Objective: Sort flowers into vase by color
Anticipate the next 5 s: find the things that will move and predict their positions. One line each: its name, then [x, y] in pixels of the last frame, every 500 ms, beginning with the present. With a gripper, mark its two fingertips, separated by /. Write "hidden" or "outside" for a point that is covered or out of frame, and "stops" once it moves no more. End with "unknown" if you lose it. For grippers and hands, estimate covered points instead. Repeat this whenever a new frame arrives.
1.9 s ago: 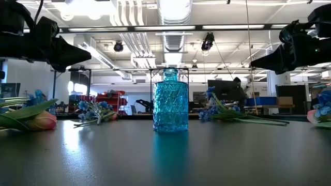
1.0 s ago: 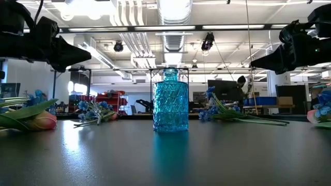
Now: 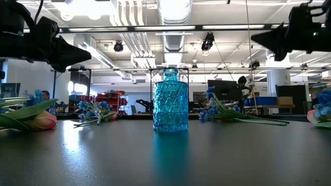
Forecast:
blue flower bunch: [221, 110] [221, 110] [221, 110] [221, 110] [215, 83] [189, 45] [174, 31] [173, 37] [170, 47] [167, 53] [164, 58]
right gripper: [251, 39]/[252, 37] [245, 78]/[238, 73] [241, 110]/[234, 104] [239, 117]/[237, 114] [224, 89]/[223, 87] [192, 58]/[192, 56] [174, 45]/[175, 43] [171, 52]/[172, 50] [170, 61]/[171, 58] [173, 65]/[170, 61] [178, 67]/[174, 62]

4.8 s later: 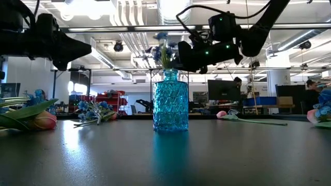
blue flower bunch: [165, 57] [164, 58] [163, 59] [161, 60] [160, 60] stops
blue flower bunch: [95, 112] [95, 112] [95, 112] [95, 112] [102, 100] [108, 88] [109, 66] [107, 37] [92, 12] [96, 6] [118, 5]
left gripper: [91, 51]/[90, 47] [90, 71]/[94, 68] [89, 92]/[98, 89] [88, 113]/[102, 110] [94, 103]/[103, 101] [100, 94]/[104, 92] [103, 75]/[104, 73] [102, 51]/[103, 48] [96, 19]/[96, 17] [100, 6]/[102, 4] [122, 3]/[123, 1]
right gripper: [174, 67]/[170, 62] [184, 67]/[181, 63] [193, 67]/[192, 63] [203, 67]/[203, 64] [203, 67]/[204, 64] [204, 67]/[205, 64] [206, 61]/[206, 58] [209, 50]/[209, 48] [199, 33]/[198, 30] [177, 28]/[175, 20] [160, 26]/[156, 17]

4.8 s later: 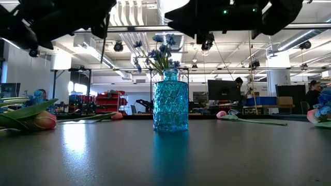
blue flower bunch: [109, 5] [133, 5] [143, 7] [145, 6] [162, 1] [197, 4] [190, 26] [185, 32] [182, 37] [181, 43] [183, 54]
left gripper: [113, 4]/[114, 2] [136, 2]/[136, 0] [146, 4]/[146, 2] [149, 8]/[148, 5] [151, 18]/[146, 10] [130, 23]/[127, 18] [119, 30]/[117, 25] [120, 33]/[119, 29] stops
right gripper: [168, 25]/[165, 15] [148, 28]/[143, 19] [143, 20]/[141, 11] [144, 21]/[143, 17] [159, 9]/[160, 7] [193, 17]/[194, 14] [183, 47]/[184, 44] [176, 54]/[176, 52] [174, 59]/[175, 57] [174, 64]/[173, 61] [178, 67]/[173, 62]

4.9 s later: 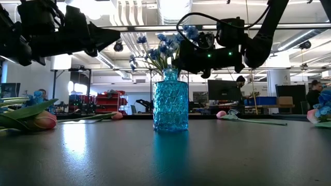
blue flower bunch: [182, 54] [187, 53] [188, 53] stops
blue flower bunch: [325, 105] [325, 105] [325, 105] [325, 105] [325, 105] [325, 105] [325, 105] [325, 105] [323, 103] [306, 78] [262, 29]
left gripper: [120, 36]/[119, 32] [121, 38]/[119, 34] [121, 37]/[119, 33] [121, 36]/[119, 32] [121, 36]/[119, 31] [123, 41]/[121, 36] [124, 46]/[122, 41] stops
right gripper: [177, 68]/[172, 62] [180, 66]/[176, 60] [204, 67]/[200, 61] [228, 68]/[224, 62] [252, 69]/[248, 63] outside outside outside outside outside [268, 37]/[266, 34]

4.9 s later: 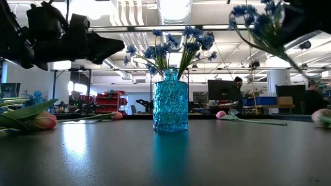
blue flower bunch: [267, 34] [244, 9] [208, 3] [182, 4] [166, 11] [166, 23] [167, 31] [168, 37] [169, 49] [168, 54] [168, 53]
right gripper: [274, 45]/[272, 42] [245, 4]/[244, 2] outside outside [167, 16]/[167, 13] [167, 29]/[167, 27] [168, 34]/[167, 31] [168, 37]/[172, 37] [170, 45]/[177, 46] [176, 49]/[182, 49] [185, 50]/[185, 48]

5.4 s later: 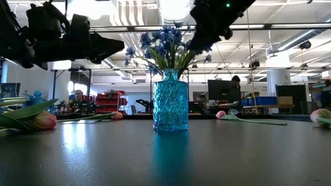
blue flower bunch: [25, 103] [25, 103] [25, 103] [25, 103] [25, 103] [23, 104] [16, 104] [17, 104] [18, 104] [53, 63] [89, 22]
pink tulip: [28, 118] [28, 118] [28, 118] [28, 118] [28, 118] [28, 118] [28, 118] [28, 118] [28, 118] [34, 119] [39, 119]
left gripper: [124, 47]/[123, 42] [127, 54]/[126, 50] [116, 61]/[121, 58] [69, 63]/[95, 63] outside outside outside outside outside outside [101, 12]/[104, 10]
right gripper: [191, 50]/[188, 47] [207, 59]/[205, 56] [223, 66]/[222, 64] [234, 67]/[233, 65] [233, 68]/[232, 66] [232, 72]/[231, 69] [232, 72]/[231, 69] [233, 72]/[231, 70] [233, 73]/[232, 71] stops

